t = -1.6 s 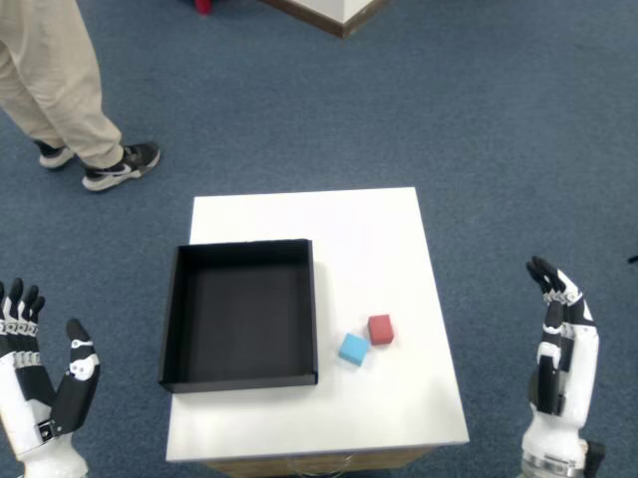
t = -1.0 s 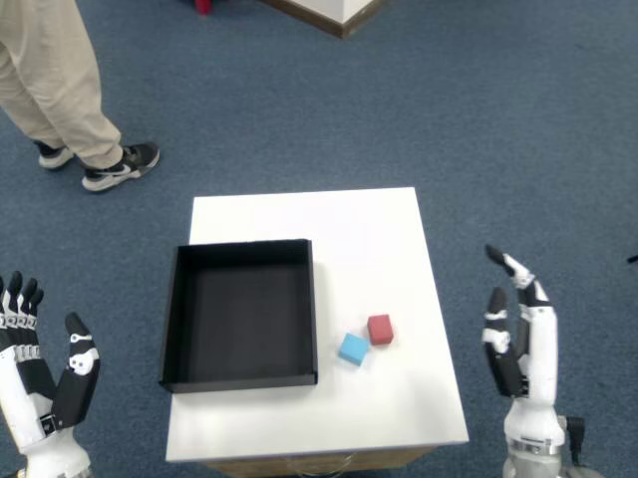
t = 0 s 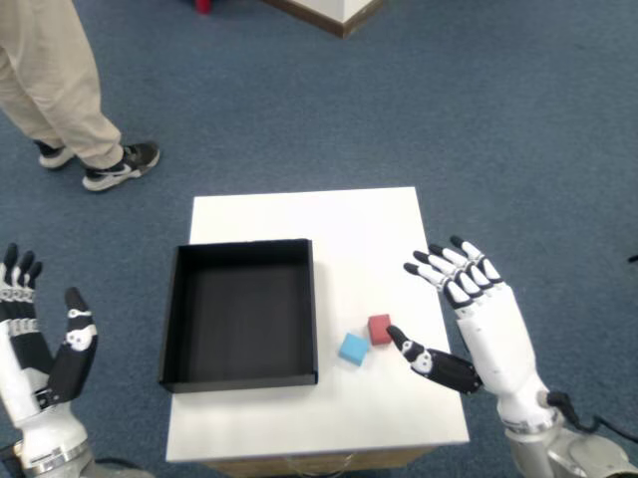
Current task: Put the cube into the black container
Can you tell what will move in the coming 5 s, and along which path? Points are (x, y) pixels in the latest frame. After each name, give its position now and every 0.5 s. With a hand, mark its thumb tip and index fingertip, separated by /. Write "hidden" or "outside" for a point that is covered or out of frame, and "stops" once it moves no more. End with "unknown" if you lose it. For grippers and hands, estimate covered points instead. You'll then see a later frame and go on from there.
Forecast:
left robot hand: (72, 291)/(1, 251) (75, 279)/(0, 232) (76, 271)/(0, 219) (80, 273)/(1, 216) (91, 277)/(2, 218) (89, 274)/(1, 217) (79, 267)/(0, 212) (79, 268)/(3, 217) (93, 291)/(22, 255) (99, 309)/(42, 281) (101, 303)/(45, 271)
right robot hand: (390, 329)/(406, 266) (375, 331)/(391, 262) (365, 335)/(380, 263) (362, 342)/(377, 276) (364, 349)/(381, 292) (368, 353)/(385, 298) (370, 352)/(385, 299) (373, 356)/(387, 303) (376, 365)/(391, 314) stops

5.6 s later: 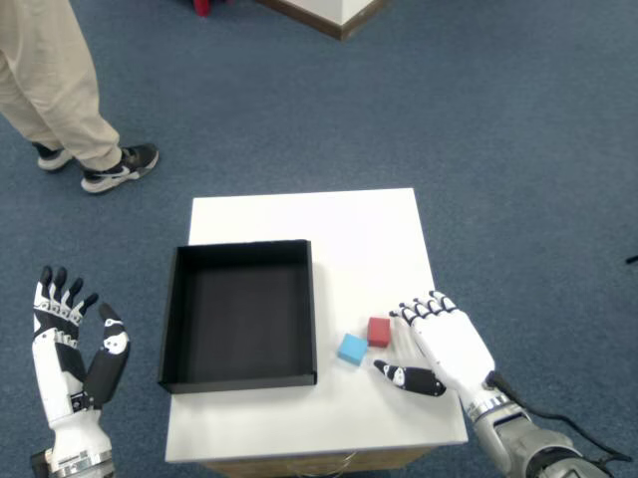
red cube: (378, 332) (378, 332) (378, 332) (378, 332) (378, 332) (382, 333) (387, 334) (392, 335) (399, 335) (406, 335) (410, 336)
blue cube: (353, 349) (353, 349) (351, 349) (351, 349) (351, 349) (355, 347) (361, 344) (365, 342) (369, 342) stops
left robot hand: (104, 306)/(47, 268) (112, 308)/(53, 267) (112, 307)/(51, 266) (112, 303)/(48, 262) (114, 303)/(50, 262) (112, 301)/(50, 260) (109, 299)/(49, 258) (104, 298)/(46, 257) (96, 298)/(40, 257) (88, 299)/(35, 258) (86, 297)/(32, 256)
right robot hand: (376, 362)/(391, 314) (374, 362)/(389, 316) (364, 353)/(379, 307) (358, 346)/(372, 302) (362, 346)/(376, 310) (369, 344)/(380, 314) (375, 341)/(384, 316) (381, 340)/(388, 318) (388, 340)/(394, 318) (394, 340)/(400, 319) (398, 340)/(405, 317)

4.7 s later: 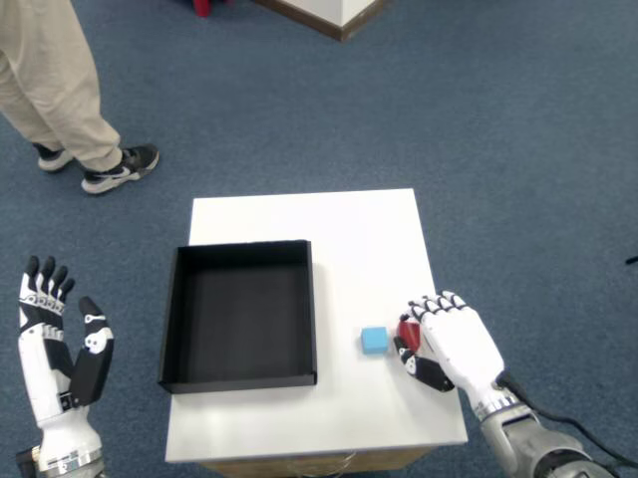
red cube: (409, 336) (411, 336) (413, 337) (414, 337) (416, 343) (419, 349) (419, 349) (420, 348) (421, 348) (425, 344) (428, 341)
left robot hand: (85, 299)/(33, 258) (86, 296)/(31, 255) (88, 294)/(28, 253) (89, 291)/(27, 248) (86, 291)/(23, 249) (79, 293)/(16, 250) (79, 292)/(15, 249) (82, 291)/(18, 248) (86, 290)/(20, 247) (90, 291)/(23, 249) (94, 292)/(27, 249)
right robot hand: (397, 340)/(403, 319) (399, 340)/(406, 316) (401, 340)/(409, 314) (402, 340)/(410, 311) (398, 354)/(408, 317) (400, 366)/(410, 325) (405, 367)/(415, 327) (408, 366)/(420, 327) (412, 364)/(426, 327) (420, 361)/(435, 327) (426, 358)/(439, 328)

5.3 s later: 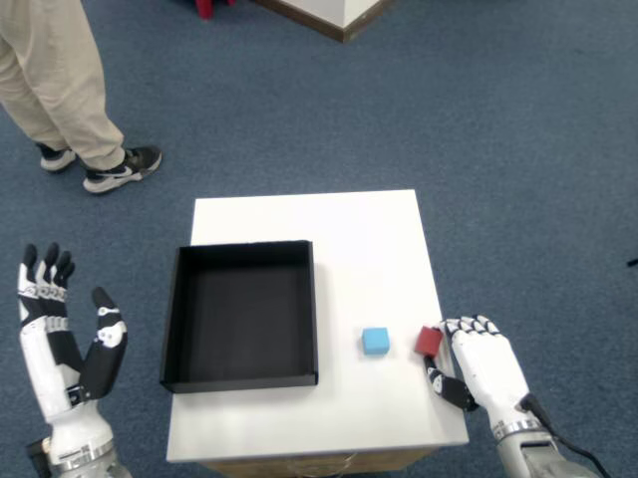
red cube: (429, 342) (423, 338) (417, 334) (412, 331) stops
left robot hand: (98, 290)/(31, 246) (92, 286)/(21, 242) (86, 282)/(12, 237) (83, 277)/(4, 232) (87, 271)/(6, 226) (81, 271)/(5, 228) (76, 278)/(2, 237) (78, 280)/(4, 238) (80, 282)/(6, 240) (82, 283)/(7, 241) (91, 282)/(16, 235)
right robot hand: (428, 357)/(437, 328) (414, 341)/(421, 317) (400, 325)/(405, 306) (388, 315)/(394, 293) (384, 331)/(399, 279) (387, 340)/(401, 289) (390, 350)/(405, 302) (398, 354)/(415, 307) (405, 357)/(425, 312) (406, 356)/(425, 313) (402, 353)/(420, 314)

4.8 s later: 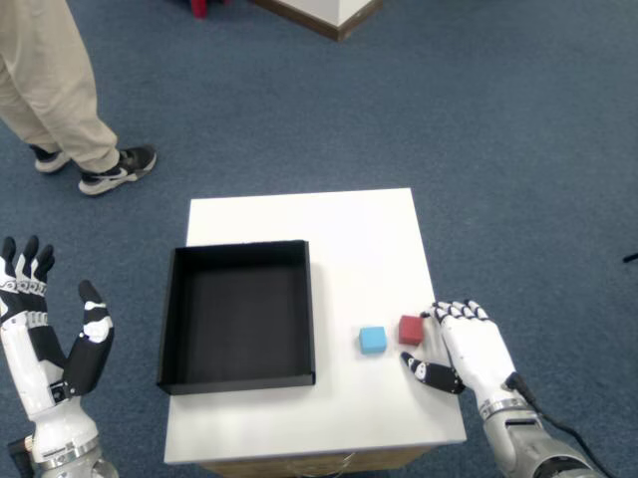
red cube: (412, 331) (412, 331) (412, 340) (414, 344) (416, 346) (418, 348) (418, 345) (405, 322) (373, 287) (325, 275) (271, 273)
left robot hand: (85, 283)/(10, 239) (101, 281)/(24, 229) (104, 284)/(27, 230) (107, 285)/(31, 233) (109, 286)/(36, 238) (110, 287)/(40, 241) (102, 284)/(34, 238) (84, 279)/(15, 233) (73, 273)/(3, 229) (78, 272)/(1, 224) (89, 272)/(5, 217)
right robot hand: (404, 355)/(423, 315) (399, 351)/(416, 313) (395, 353)/(416, 323) (396, 354)/(417, 327) (398, 355)/(419, 328) (400, 357)/(421, 330) (400, 354)/(420, 326) (386, 331)/(406, 302) (350, 298)/(370, 263) (304, 287)/(321, 250) (250, 290)/(264, 248)

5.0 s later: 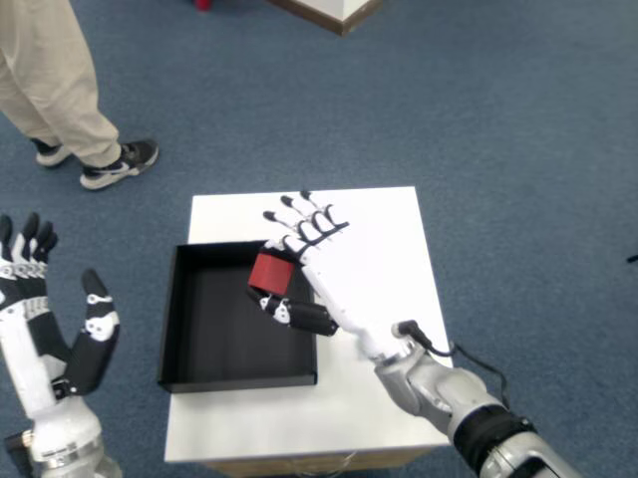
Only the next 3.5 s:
red cube: (271, 273) (248, 288) (242, 304) (250, 317) (285, 357) (292, 365) stops
left robot hand: (89, 272)/(5, 217) (130, 272)/(53, 215) (131, 282)/(51, 232) (135, 291)/(52, 242) (109, 315)/(38, 274) (61, 333)/(7, 302) (40, 338)/(0, 316) (75, 323)/(17, 287)
right robot hand: (250, 290)/(264, 248) (232, 305)/(242, 263) (226, 320)/(235, 280) (234, 335)/(238, 293) (239, 329)/(242, 296) (245, 302)/(252, 259) (440, 278)/(434, 235) (527, 292)/(514, 249)

